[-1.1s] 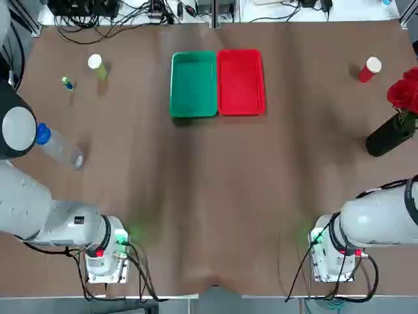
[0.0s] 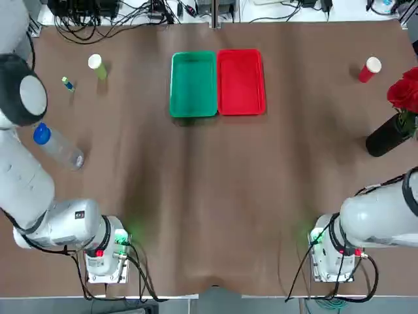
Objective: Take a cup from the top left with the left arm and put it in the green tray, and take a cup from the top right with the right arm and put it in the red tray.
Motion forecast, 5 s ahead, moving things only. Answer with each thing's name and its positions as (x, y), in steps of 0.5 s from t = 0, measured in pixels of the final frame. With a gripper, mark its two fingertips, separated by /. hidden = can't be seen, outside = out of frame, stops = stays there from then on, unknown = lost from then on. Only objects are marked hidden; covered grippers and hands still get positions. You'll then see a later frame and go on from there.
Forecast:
green cup with white top: (98, 66) (98, 66) (98, 66) (98, 66) (98, 64) (105, 54) (141, 50) (163, 61) (184, 72) (190, 75) (190, 75)
red cup with white top: (370, 69) (370, 69) (370, 69) (369, 69) (365, 67) (344, 57) (309, 45) (281, 59) (252, 74) (244, 78) (243, 78)
left gripper: outside outside (92, 54)/(108, 53) (92, 62)/(108, 60) (93, 61)/(105, 59) (98, 49)/(111, 47) (134, 42)/(147, 41) (156, 55)/(169, 53) (178, 67)/(190, 66) (183, 67)/(197, 64) (175, 50)/(193, 41)
right gripper: outside outside (361, 59)/(377, 59) (358, 65)/(371, 65) (358, 63)/(366, 63) (339, 48)/(348, 47) (305, 32)/(317, 31) (277, 49)/(288, 48) (249, 65)/(259, 65) (240, 69)/(250, 72) (240, 58)/(251, 67)

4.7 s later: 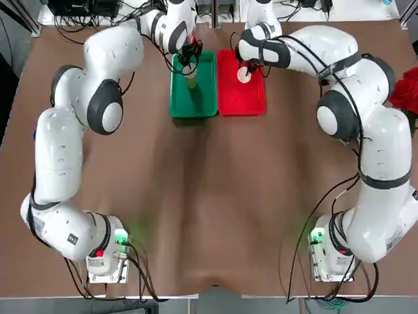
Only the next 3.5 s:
left gripper: (183, 65)/(199, 61) (170, 41)/(189, 28) outside outside outside outside outside outside
right gripper: (238, 67)/(248, 74) (242, 52)/(253, 63) outside outside outside outside outside outside

